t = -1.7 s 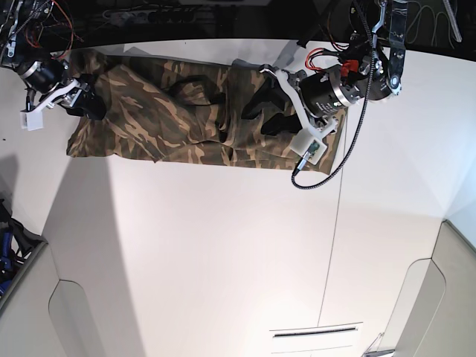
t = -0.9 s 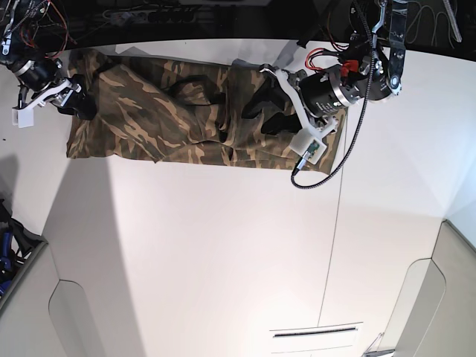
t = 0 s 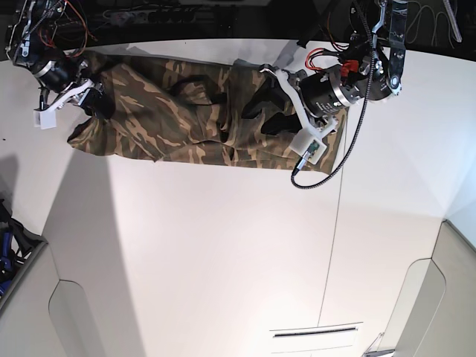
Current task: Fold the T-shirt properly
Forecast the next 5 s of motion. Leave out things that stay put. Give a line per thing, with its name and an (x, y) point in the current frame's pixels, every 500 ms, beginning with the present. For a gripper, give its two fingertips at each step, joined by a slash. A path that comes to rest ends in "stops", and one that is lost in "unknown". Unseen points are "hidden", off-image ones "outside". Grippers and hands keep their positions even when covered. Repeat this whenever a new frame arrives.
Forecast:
camouflage T-shirt: (205, 113) (184, 116) (167, 120) (161, 126) (181, 131) (193, 130) (204, 130) (209, 129) (210, 127) stops
robot's left gripper: (260, 130)/(240, 113) (271, 149)/(249, 131) (308, 157)/(286, 142) (309, 110)/(288, 98) (268, 94)/(250, 82) (244, 93)/(225, 82) (242, 92)/(223, 82) (287, 99)/(267, 88) (302, 101)/(283, 91) (310, 104)/(294, 93) (241, 74)/(238, 71)
robot's right gripper: (112, 114)/(104, 112) (96, 116)/(95, 116) (55, 142)/(54, 142) (53, 153)/(51, 153) (104, 172)/(102, 172) (188, 157)/(186, 158) (249, 141)/(247, 142) (266, 131)/(250, 143) (328, 90)/(316, 108) (298, 151)/(291, 159) (197, 218)/(196, 218)

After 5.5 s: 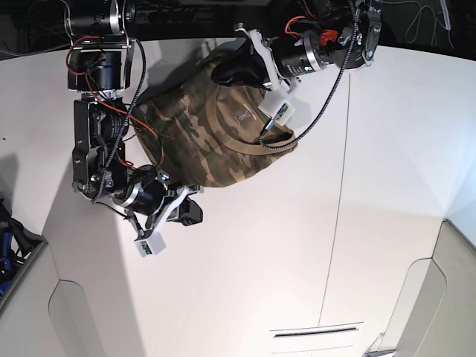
camouflage T-shirt: (212, 125) (218, 132) (224, 139) (230, 145) (236, 147) (243, 148) (247, 152) (246, 156) stops
robot's left gripper: (214, 76)/(211, 72) (228, 93)/(224, 89) (261, 149)/(256, 146) (268, 188)/(264, 186) (279, 212)/(274, 210) (277, 166)/(273, 162) (279, 146)/(275, 143) (274, 147)/(270, 144) (299, 178)/(294, 175) (340, 108)/(335, 106) (354, 12)/(349, 9)
robot's right gripper: (199, 221)/(198, 221) (186, 192)/(186, 192) (168, 167)/(167, 167) (199, 133)/(199, 133) (208, 133)/(207, 133) (203, 158)/(203, 158) (227, 146)/(227, 146) (221, 153)/(220, 153) (216, 172)/(216, 173) (189, 97)/(188, 98) (167, 12)/(166, 13)

